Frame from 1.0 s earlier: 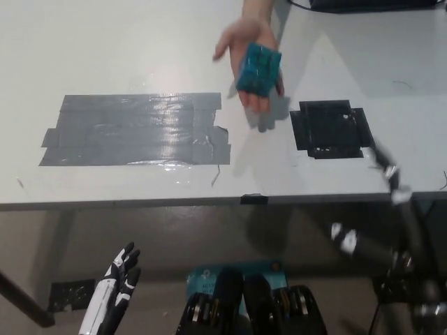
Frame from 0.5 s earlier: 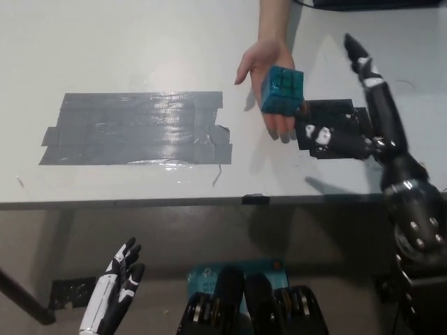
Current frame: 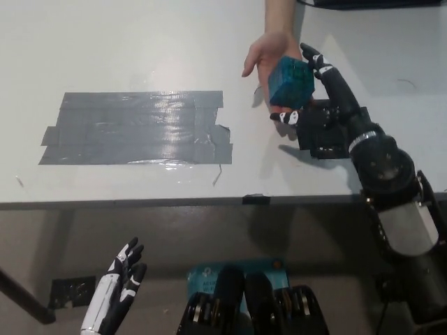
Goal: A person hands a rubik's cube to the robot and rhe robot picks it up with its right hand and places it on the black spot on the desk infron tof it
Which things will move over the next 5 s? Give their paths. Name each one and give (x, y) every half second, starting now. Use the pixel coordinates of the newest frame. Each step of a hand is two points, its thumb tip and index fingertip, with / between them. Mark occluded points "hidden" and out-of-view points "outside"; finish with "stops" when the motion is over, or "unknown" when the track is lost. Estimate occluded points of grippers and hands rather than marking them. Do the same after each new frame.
teal rubik's cube: (291, 82) (299, 84) (301, 80) (300, 86) (305, 66) (330, 33) (355, 78) (348, 116) (355, 133) (355, 133) (346, 133)
human hand: (244, 75)/(279, 126) (255, 71)/(284, 121) (257, 66)/(286, 116) (260, 66)/(281, 118) (274, 78)/(286, 124) outside outside outside outside outside outside
left robot hand: (143, 265)/(136, 239) (146, 261)/(138, 233) (148, 257)/(139, 229) (148, 255)/(139, 228) (149, 249)/(141, 222) (149, 248)/(140, 220) (148, 247)/(140, 220) (148, 247)/(140, 219) (147, 246)/(140, 219) (147, 246)/(140, 219) (147, 253)/(138, 225)
right robot hand: (272, 117)/(302, 45) (279, 96)/(307, 21) (279, 101)/(302, 27) (287, 113)/(297, 54) (289, 87)/(310, 42) (310, 50)/(344, 8) (338, 96)/(362, 50) (329, 128)/(351, 68) (336, 87)/(367, 1) (351, 75)/(426, 0) (314, 248)/(348, 181)

